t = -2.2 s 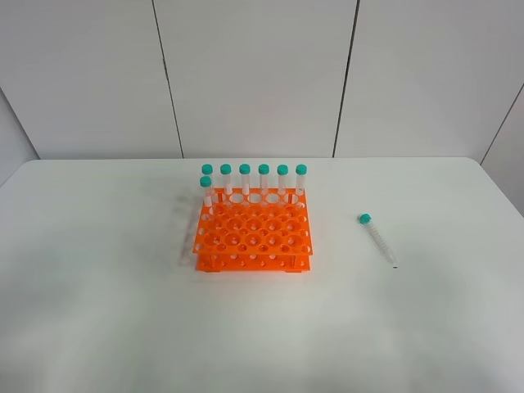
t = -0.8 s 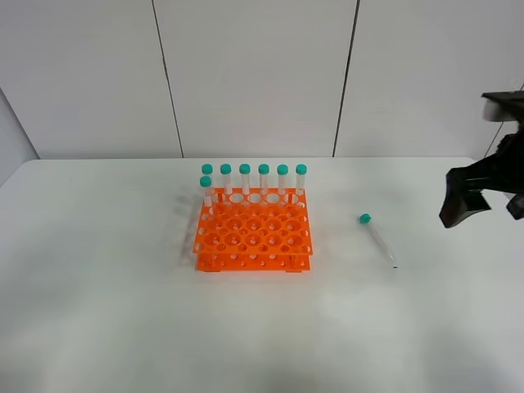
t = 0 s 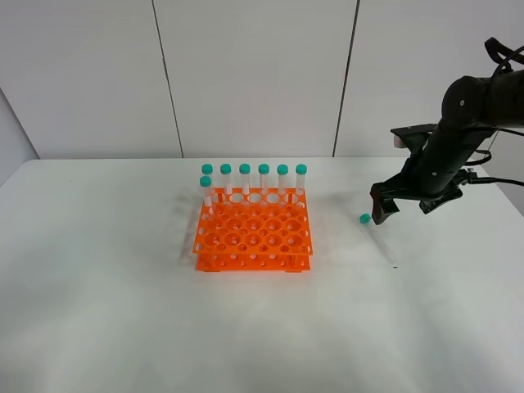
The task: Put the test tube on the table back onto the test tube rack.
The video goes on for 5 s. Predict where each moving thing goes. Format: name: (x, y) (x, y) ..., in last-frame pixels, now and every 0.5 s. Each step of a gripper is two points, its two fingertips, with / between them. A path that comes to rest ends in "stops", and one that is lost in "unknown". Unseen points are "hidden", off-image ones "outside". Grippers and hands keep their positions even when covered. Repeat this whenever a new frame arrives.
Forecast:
clear test tube with green cap: (379, 239) (379, 239) (379, 239) (379, 239) (379, 239) (380, 239) (382, 234) (360, 221) (326, 204) (284, 209) (261, 220)
right gripper: (377, 223)/(425, 212) (371, 241)/(417, 231) (368, 247)/(413, 237) (355, 246)/(399, 235) (358, 250)/(403, 242) (366, 253)/(399, 246) (379, 247)/(395, 243) (363, 236)/(372, 231) (331, 223)/(340, 217) (291, 231)/(300, 223) (269, 241)/(278, 232)

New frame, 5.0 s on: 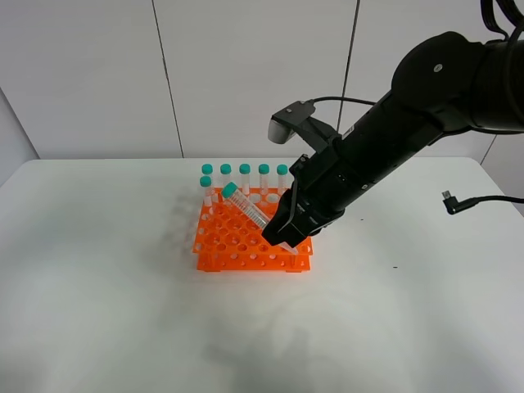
clear test tube with green cap: (261, 220) (260, 219) (260, 215) (259, 214) (259, 212) (259, 210) stops
left gripper: outside (88, 138)/(50, 163) (183, 127)/(162, 159) (216, 159)/(189, 184) (233, 155)/(211, 184) (240, 152)/(219, 183) (243, 154)/(222, 184) (245, 156)/(225, 185) (246, 156)/(228, 183) (245, 159)/(230, 182) (242, 165)/(232, 180)
right gripper: (269, 241)/(278, 232) (267, 239)/(276, 230) (266, 237)/(275, 228) (265, 234)/(274, 225) (264, 232)/(273, 223) (264, 231)/(273, 222) stops

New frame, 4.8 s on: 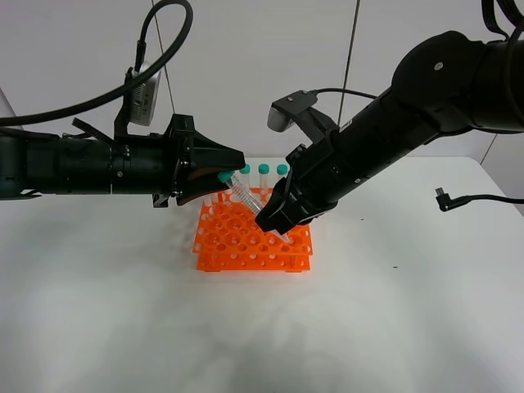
clear test tube with green cap: (257, 208) (256, 208) (256, 208) (256, 208) (256, 208) (256, 208) (256, 208) (256, 208) (258, 209) (257, 201) (244, 179)
left gripper: (244, 161)/(232, 181) (241, 168)/(232, 179) (241, 168)/(232, 179) (241, 168)/(232, 179) (241, 168)/(232, 179) (241, 168)/(232, 179) (241, 168)/(232, 179) (241, 168)/(232, 179) (242, 168)/(234, 179) (240, 159)/(232, 171) (227, 134)/(219, 148)
right gripper: (261, 228)/(270, 219) (261, 228)/(271, 219) (251, 235)/(283, 220) (286, 198)/(336, 174) (388, 176)/(449, 161) (443, 197)/(512, 190) (491, 309)/(522, 304) outside outside outside outside

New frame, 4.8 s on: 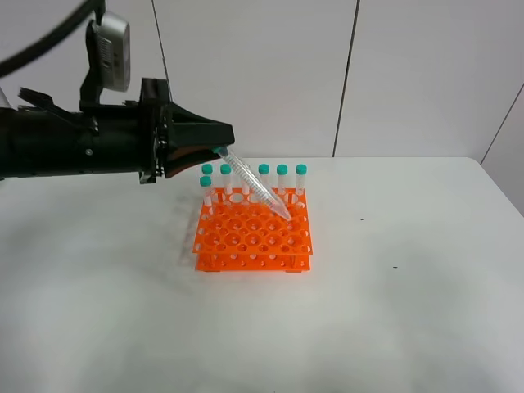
clear test tube with green cap: (254, 183) (225, 170) (195, 156) (212, 170) (233, 183) (233, 183) (229, 182) (227, 183) (227, 184) (227, 188) (228, 193)
left gripper: (233, 136)/(225, 151) (214, 129)/(205, 141) (195, 121)/(185, 132) (219, 138)/(208, 144) (245, 152)/(233, 156) (245, 155)/(233, 158) (240, 155)/(228, 158) (238, 157)/(226, 160) (237, 159)/(225, 161) (237, 162)/(225, 164) (236, 168)/(224, 171)

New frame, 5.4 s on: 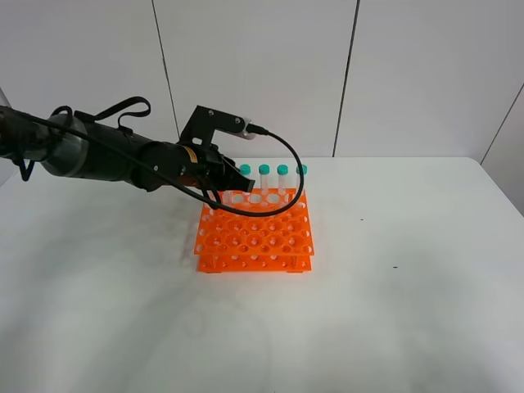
clear test tube with green cap: (228, 195) (228, 198) (230, 197) (230, 199) (231, 200) (231, 201) (233, 202) (236, 204) (236, 203) stops
left gripper: (236, 171)/(224, 174) (237, 176)/(224, 178) (236, 174)/(224, 176) (236, 175)/(224, 178) (236, 177)/(224, 180) (237, 179)/(224, 181) (240, 180)/(226, 182) (244, 182)/(229, 184) (244, 181)/(228, 184) (243, 181)/(225, 182) (242, 180)/(219, 181)

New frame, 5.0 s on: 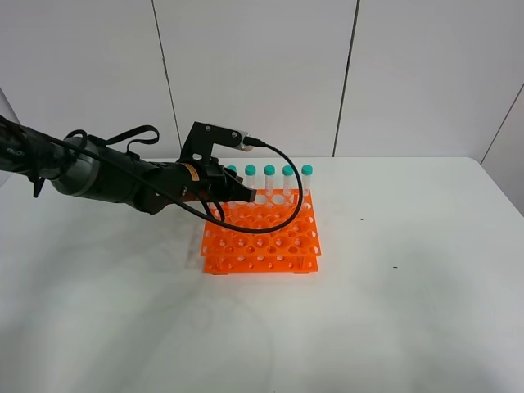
left gripper: (242, 180)/(219, 181) (241, 163)/(207, 160) (212, 124)/(179, 124) (155, 201)/(107, 194) (75, 223)/(25, 208) outside outside outside outside outside outside

